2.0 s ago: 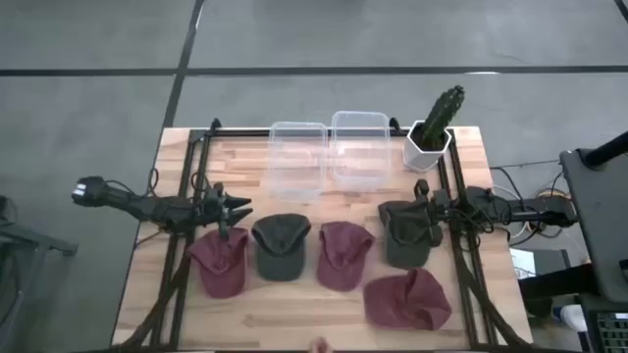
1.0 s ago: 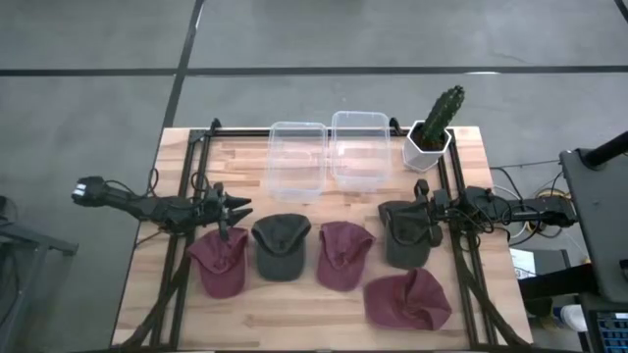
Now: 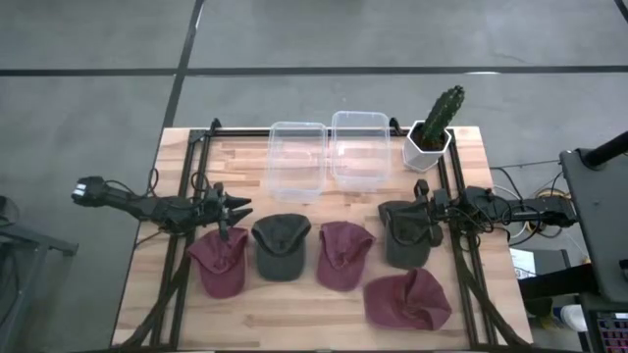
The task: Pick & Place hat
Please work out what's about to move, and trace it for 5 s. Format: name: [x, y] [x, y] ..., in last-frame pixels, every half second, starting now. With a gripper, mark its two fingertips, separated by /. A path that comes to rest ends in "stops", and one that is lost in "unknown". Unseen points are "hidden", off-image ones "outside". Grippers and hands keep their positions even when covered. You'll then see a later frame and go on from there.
robot's right gripper: [398, 215]/[397, 211] [414, 210]/[411, 206] [401, 218]/[400, 215] [395, 214]/[394, 211] [433, 224]/[436, 222] [428, 229]/[438, 226] [423, 233]/[437, 232] [424, 246]/[440, 246] [411, 246]/[426, 248] [413, 261]/[428, 262] [419, 250]/[434, 251]

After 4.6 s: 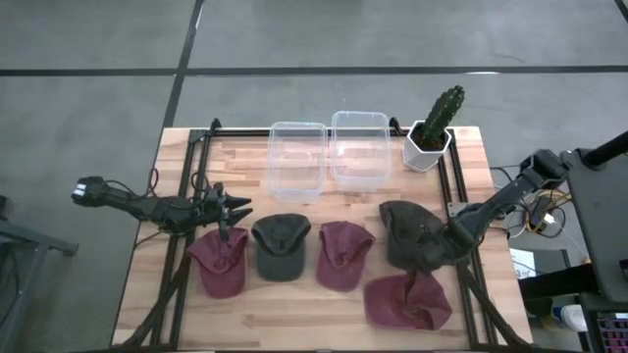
dark green cap: [409, 233] [408, 233] [407, 233] [404, 231] [403, 224] [394, 205] [379, 183] [360, 165] [342, 153] [338, 147] [336, 144]
robot's left gripper: [252, 204]/[254, 212] [252, 204]/[254, 212] [252, 204]/[254, 212] [252, 204]/[254, 212] [252, 204]/[254, 212] [252, 203]/[254, 210] [249, 194]/[249, 201] [249, 193]/[246, 201] [272, 187]/[272, 198] [300, 185]/[303, 197] [304, 171]/[308, 182]
robot's right gripper: [418, 261]/[434, 262] [419, 250]/[433, 251] [412, 246]/[425, 248] [417, 242]/[420, 242] [423, 231]/[423, 231] [419, 214]/[419, 214] [402, 195]/[402, 195] [385, 180]/[385, 180] [372, 163]/[372, 163] [366, 163]/[366, 163] [367, 162]/[367, 162]

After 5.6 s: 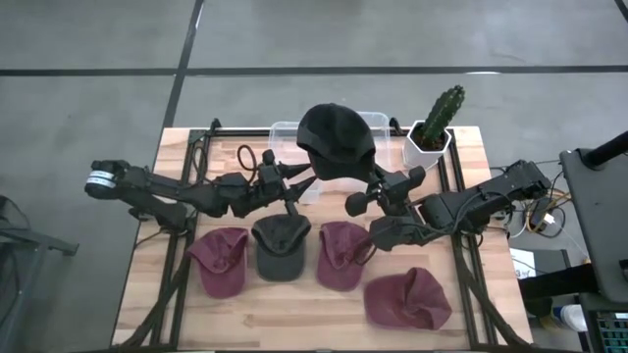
dark green cap: [336, 142] [336, 141] [330, 148] [329, 148] [323, 145] [308, 136] [299, 137] [297, 146] [297, 152] stops
robot's left gripper: [311, 165]/[316, 175] [313, 160]/[319, 169] [323, 159]/[329, 168] [325, 162]/[326, 163] [321, 158]/[321, 158] [302, 145]/[302, 145] [291, 148]/[291, 148] [285, 155]/[285, 155] stops
robot's right gripper: [368, 161]/[368, 161] [367, 161]/[367, 161] [362, 165]/[362, 165] [360, 166]/[361, 166] [356, 173]/[358, 171] [358, 179]/[367, 171] [371, 181]/[377, 174] stops

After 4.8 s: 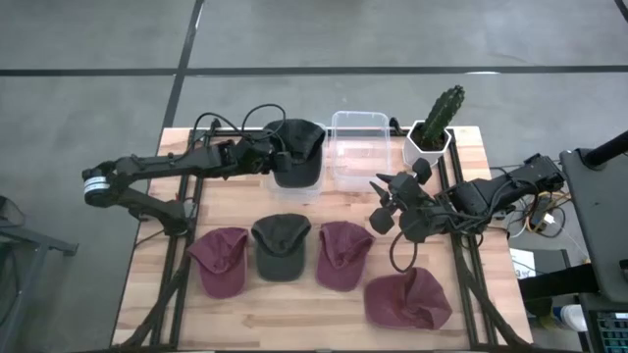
dark green cap: [296, 152] [296, 153] [299, 157] [302, 155] [301, 154] [301, 158] [301, 162] stops
robot's left gripper: [285, 159]/[285, 159] [284, 159]/[285, 159] [283, 160]/[288, 160] [285, 155]/[289, 155] [283, 151]/[287, 152] [282, 151]/[287, 153] [281, 145]/[285, 148] [275, 172]/[279, 176] [275, 206]/[278, 210] [262, 230]/[265, 234] [256, 236]/[260, 239]
robot's right gripper: [371, 182]/[376, 176] [372, 182]/[376, 176] [373, 180]/[376, 176] [373, 180]/[377, 176] [373, 180]/[377, 176] [374, 180]/[376, 176] [373, 180]/[376, 176] [386, 177]/[388, 173] [402, 178]/[404, 175] [401, 188]/[403, 185] [400, 189]/[402, 186]

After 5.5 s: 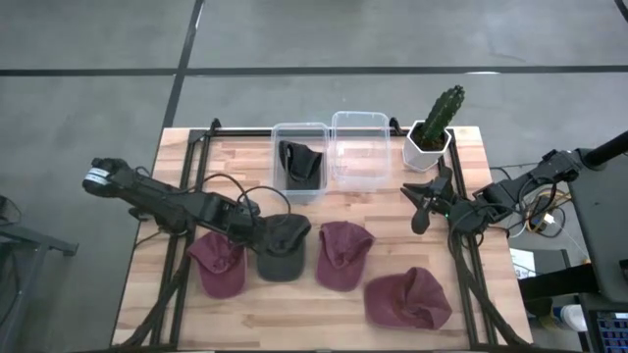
robot's left gripper: [252, 236]/[257, 239] [253, 236]/[258, 239] [255, 233]/[260, 236] [256, 228]/[260, 230] [254, 227]/[264, 231] [258, 235]/[270, 240] [256, 237]/[268, 242] [248, 233]/[260, 238] [254, 233]/[266, 237] [258, 235]/[269, 239] [259, 238]/[270, 241]

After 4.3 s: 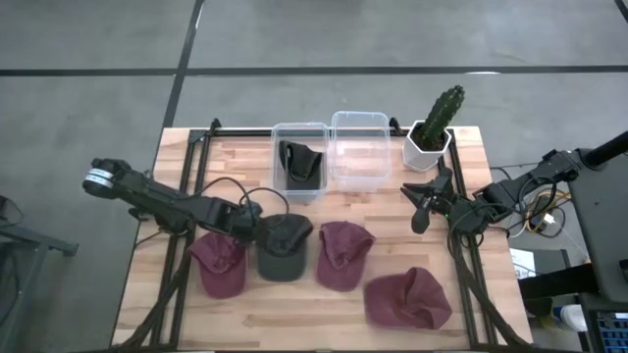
dark green cap: [283, 247] [282, 247] [282, 246] [285, 241] [291, 226] [298, 205] [303, 161] [306, 140] [308, 146] [304, 155] [303, 159]
robot's left gripper: [257, 234]/[269, 238] [262, 238]/[273, 241] [263, 237]/[268, 238] [269, 233]/[269, 233] [269, 226]/[269, 226] [284, 201]/[284, 201] [281, 144]/[281, 144] [294, 135]/[294, 135] [289, 140]/[289, 140] [288, 148]/[288, 148] [286, 152]/[288, 152]

